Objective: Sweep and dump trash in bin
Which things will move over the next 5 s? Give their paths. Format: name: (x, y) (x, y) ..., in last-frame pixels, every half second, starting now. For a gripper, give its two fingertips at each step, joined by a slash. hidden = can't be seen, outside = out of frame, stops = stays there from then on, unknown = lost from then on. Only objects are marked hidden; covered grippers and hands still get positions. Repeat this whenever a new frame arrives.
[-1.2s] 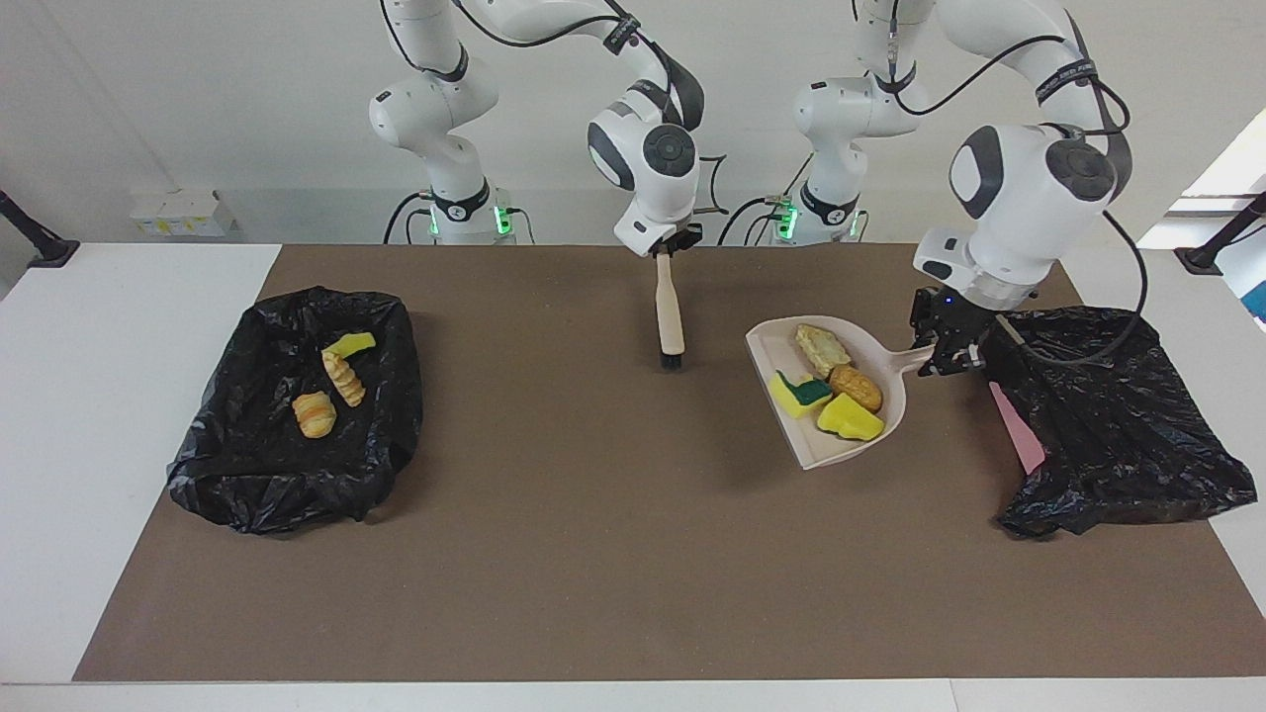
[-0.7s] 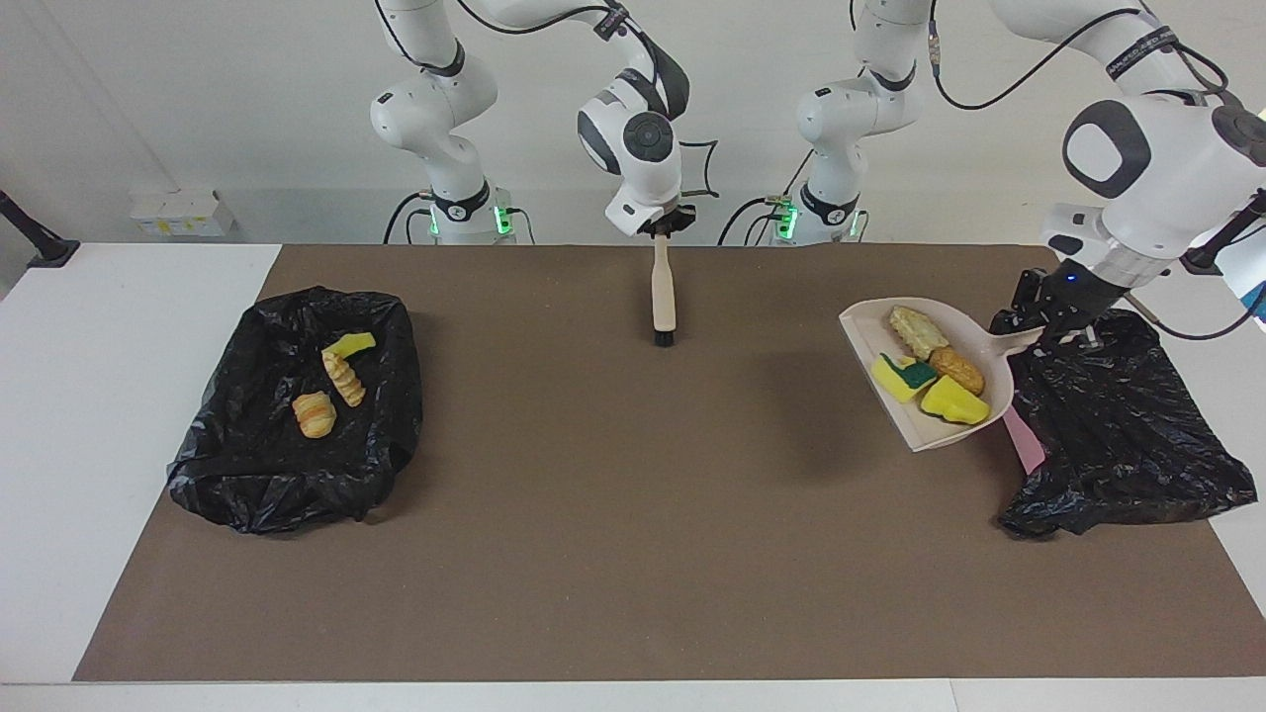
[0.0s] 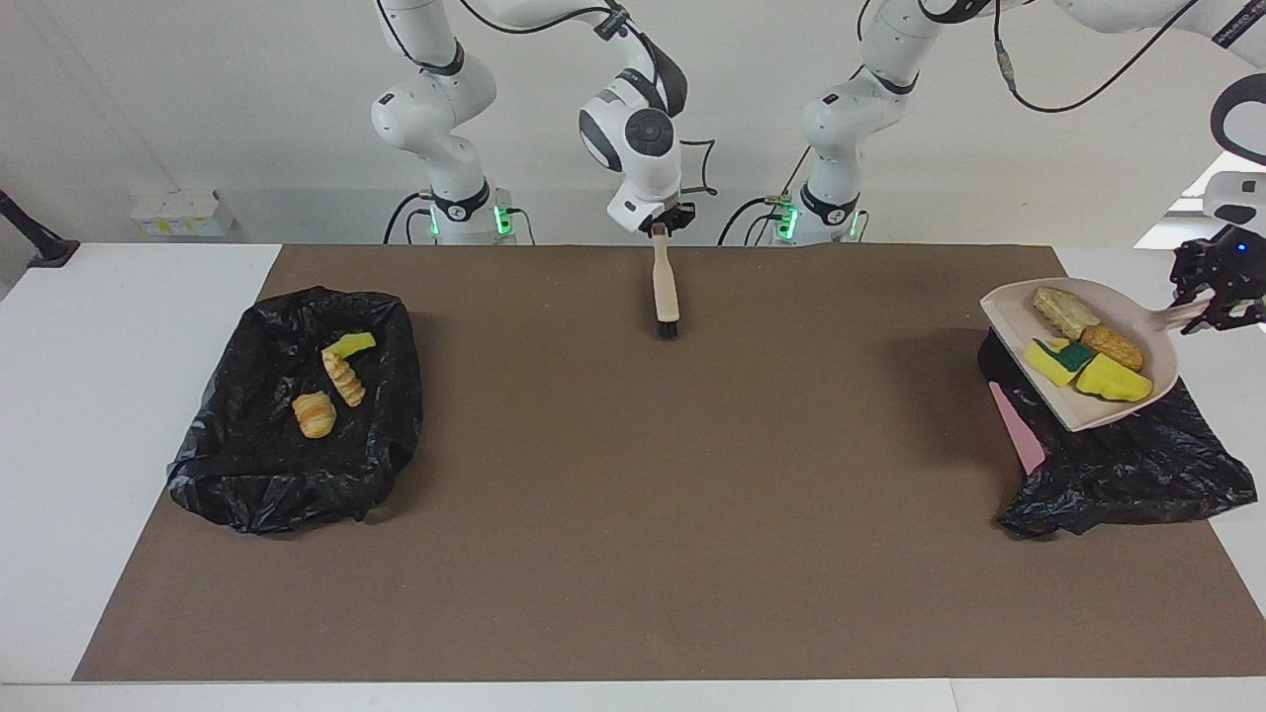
beige dustpan: (1084, 350) (1162, 360) (1155, 373) (1205, 349) (1194, 352) (1109, 385) (1035, 400) (938, 407) (833, 401) (746, 413) (690, 443)
pale ridged pastry: (1064, 311) (1135, 322) (1103, 351) (1068, 365) (1066, 366) hidden hidden (1066, 366) stops
brown oval bread roll: (1112, 346) (1192, 354) (1160, 379) (1113, 393) (1114, 394) hidden hidden (1114, 394) stops
green and yellow sponge: (1058, 358) (1125, 376) (1097, 403) (1075, 421) (1074, 421) hidden hidden (1074, 421) stops
yellow sponge: (1112, 378) (1188, 389) (1156, 411) (1132, 429) (1128, 429) hidden hidden (1127, 429) stops
robot's left gripper: (1176, 314)/(1191, 330) outside outside outside outside (1218, 323)/(1236, 338) (1099, 326)/(1120, 338) (952, 321)/(974, 327) (817, 312)/(837, 313) (707, 341)/(726, 342) (657, 376)/(674, 376)
robot's right gripper: (652, 235)/(668, 234) (647, 239)/(676, 237) (613, 265)/(662, 263) (519, 256)/(579, 256) (419, 237)/(485, 248) (405, 242)/(473, 253) (365, 245)/(433, 257) (337, 233)/(406, 244) (324, 233)/(393, 245) stops

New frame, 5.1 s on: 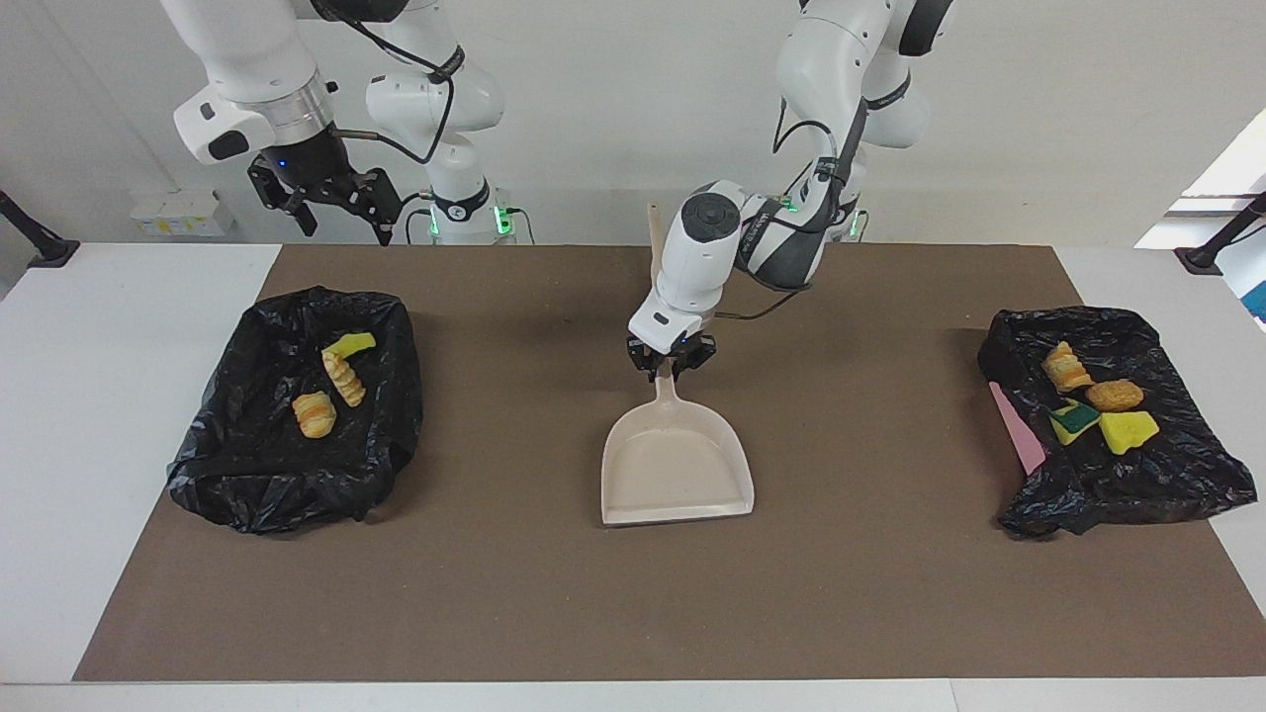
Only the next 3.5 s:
robot's left gripper: (651, 379)/(670, 379) (684, 397)/(736, 390) (770, 416)/(823, 409) (872, 400)/(930, 400) (935, 355)/(997, 357) (955, 298)/(1020, 299) (958, 273)/(1025, 275) (964, 261)/(1032, 265)

